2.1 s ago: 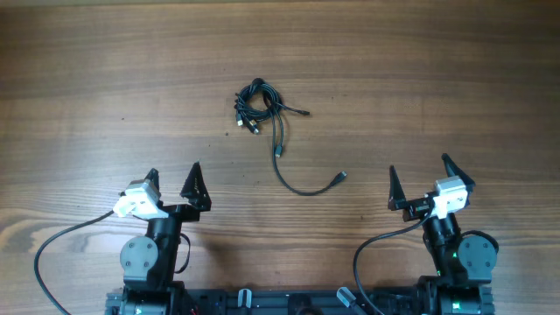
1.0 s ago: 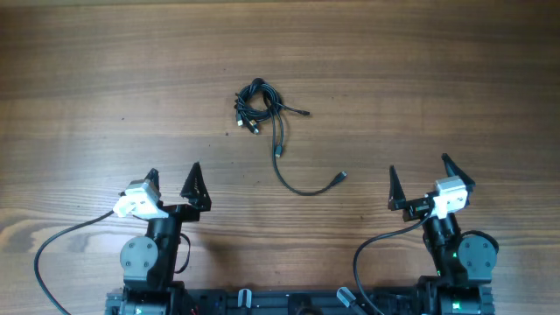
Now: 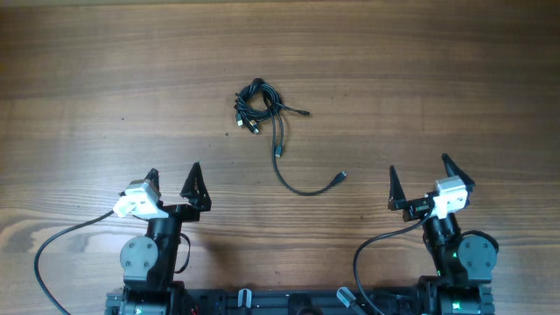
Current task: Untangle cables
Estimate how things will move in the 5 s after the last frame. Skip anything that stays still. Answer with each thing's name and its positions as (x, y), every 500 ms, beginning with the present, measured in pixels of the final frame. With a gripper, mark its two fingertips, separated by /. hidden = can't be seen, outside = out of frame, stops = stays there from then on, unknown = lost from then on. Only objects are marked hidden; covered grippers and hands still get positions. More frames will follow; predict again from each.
robot's left gripper: (156, 170)/(195, 164) (156, 170)/(195, 164) (156, 170)/(195, 164) (156, 170)/(195, 164) (156, 170)/(195, 164) (156, 170)/(195, 164) (156, 170)/(195, 164) (154, 167)/(193, 162) (142, 168)/(186, 162) (157, 113)/(205, 103) (206, 92)/(244, 82)
robot's right gripper: (393, 167)/(441, 155) (392, 167)/(441, 155) (393, 167)/(441, 155) (392, 167)/(441, 155) (392, 167)/(441, 155) (392, 167)/(441, 155) (392, 167)/(441, 155) (386, 170)/(434, 153) (378, 151)/(422, 126) (377, 113)/(417, 92) (365, 99)/(396, 91)

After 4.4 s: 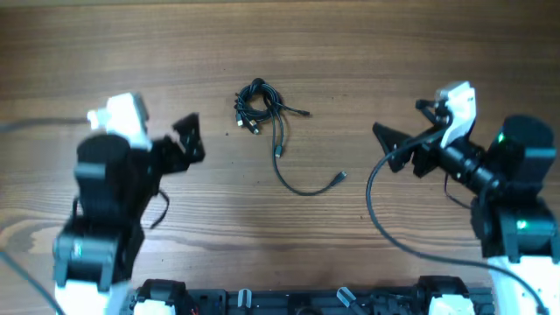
tangled black cable bundle: (268, 116) (268, 116) (268, 116) (272, 121) (279, 129) (287, 136) (290, 143) (290, 156) (285, 171) (278, 177) (269, 177)
robot's left gripper: (147, 126)/(195, 115) (199, 93)/(240, 84) (224, 96)/(239, 85) (236, 110)/(245, 104) (256, 105)/(257, 105) (273, 107)/(274, 106) (276, 120)/(277, 120) (280, 130)/(280, 129) (278, 146)/(279, 146) (264, 149)/(265, 149) (256, 141)/(257, 141)
robot's right gripper: (376, 125)/(416, 102) (366, 99)/(398, 88) (365, 103)/(394, 98) (367, 104)/(398, 100) (371, 103)/(395, 100) (366, 107)/(386, 102) (368, 118)/(388, 109) (355, 126)/(375, 113) (358, 121)/(379, 106) (295, 134)/(313, 111) (275, 136)/(292, 115)

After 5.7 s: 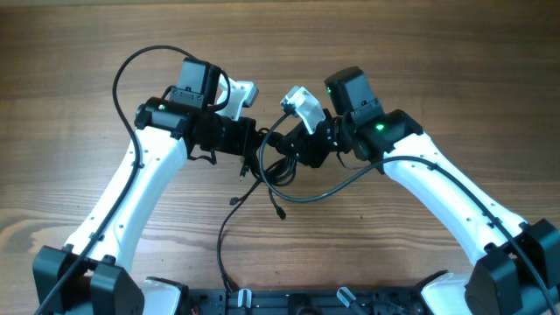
tangled black cable bundle: (266, 178) (263, 164) (261, 150) (263, 127) (266, 110) (269, 121) (273, 133) (281, 145) (293, 158) (298, 164) (298, 164)
robot's left gripper: (258, 140)/(259, 140) (262, 127)/(263, 127) (235, 123)/(236, 122) (247, 90)/(248, 89) (257, 78)/(257, 77) (270, 83)/(270, 83) (259, 107)/(259, 107) (220, 124)/(254, 105) (202, 125)/(233, 106) (288, 153)/(303, 143) (288, 141)/(304, 135)
robot's right gripper: (279, 147)/(284, 141) (294, 124)/(297, 123) (333, 112)/(345, 114) (293, 104)/(304, 100) (279, 105)/(283, 97) (259, 105)/(263, 97) (269, 102)/(276, 103) (303, 120)/(311, 120) (299, 138)/(320, 136) (343, 105)/(361, 111) (341, 107)/(359, 112)

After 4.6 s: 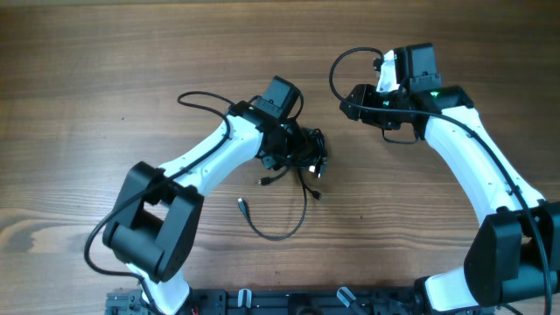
tangled black cable bundle: (298, 164) (298, 164) (297, 163) (304, 163) (313, 164) (291, 133) (295, 108) (294, 112) (288, 104) (298, 130) (301, 141)
robot's left gripper: (291, 159)/(306, 149) (284, 144)/(300, 138) (286, 143)/(295, 140) (297, 141)/(301, 140) (313, 141)/(314, 141) (273, 114)/(273, 113) (279, 92)/(280, 92) (298, 86)/(298, 86) (283, 65)/(283, 65) (220, 52)/(220, 52) (238, 87)/(238, 87)
robot's right gripper: (342, 106)/(360, 112) (341, 108)/(360, 113) (342, 110)/(360, 115) (340, 110)/(358, 116) (340, 112)/(357, 118) (320, 107)/(331, 112) (301, 108)/(313, 114) (297, 101)/(304, 107) (299, 101)/(300, 102) (325, 124)/(326, 124) (331, 118)/(350, 123)

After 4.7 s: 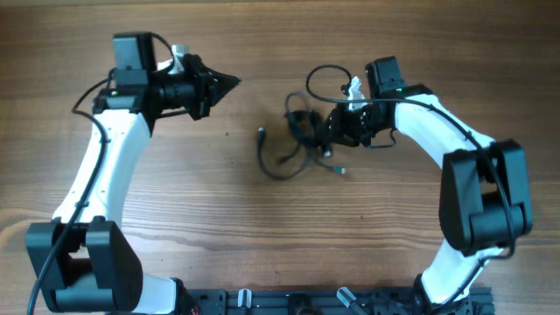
tangled black cable bundle: (302, 140) (301, 142) (299, 145) (298, 147) (296, 148) (294, 148) (297, 143) (287, 81) (277, 69) (284, 65) (295, 70)
robot's left gripper: (238, 81)/(238, 81) (262, 96)/(265, 94) (289, 127)/(294, 124) (283, 134)/(291, 129) (281, 130)/(290, 124) (278, 140)/(286, 134) (286, 133)/(286, 133) (272, 80)/(272, 80) (251, 74)/(251, 73) (267, 76)/(267, 76) (275, 67)/(275, 67)
robot's right gripper: (318, 134)/(326, 137) (347, 114)/(366, 120) (347, 122)/(367, 129) (347, 125)/(367, 132) (347, 125)/(368, 132) (347, 126)/(368, 132) (347, 127)/(368, 133) (318, 105)/(332, 109) (278, 87)/(289, 93) (273, 82)/(283, 91) (300, 93)/(301, 94)

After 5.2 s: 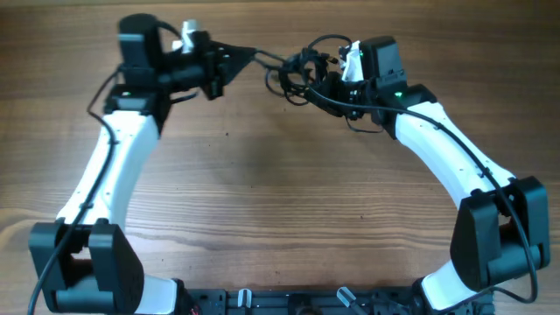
tangled black cable bundle: (300, 75) (306, 102) (308, 119) (307, 122) (308, 119) (306, 112) (306, 118) (302, 120) (302, 121) (296, 120) (290, 118)
robot's left gripper: (250, 54)/(250, 54) (196, 96)/(197, 96) (247, 108)/(266, 101) (277, 103)/(305, 120) (292, 115)/(292, 115) (225, 91)/(229, 90) (301, 116)/(320, 125) (310, 114)/(324, 121) (320, 122)/(321, 122) (262, 100)/(262, 100) (253, 140)/(264, 132)
robot's right gripper: (310, 96)/(311, 97) (329, 113)/(331, 113) (328, 120)/(329, 120) (326, 124)/(327, 124) (330, 119)/(331, 119) (341, 113)/(342, 113) (337, 113)/(338, 113) (335, 114)/(336, 114) (335, 114)/(336, 114) (333, 112)/(334, 112) (330, 93)/(331, 94)

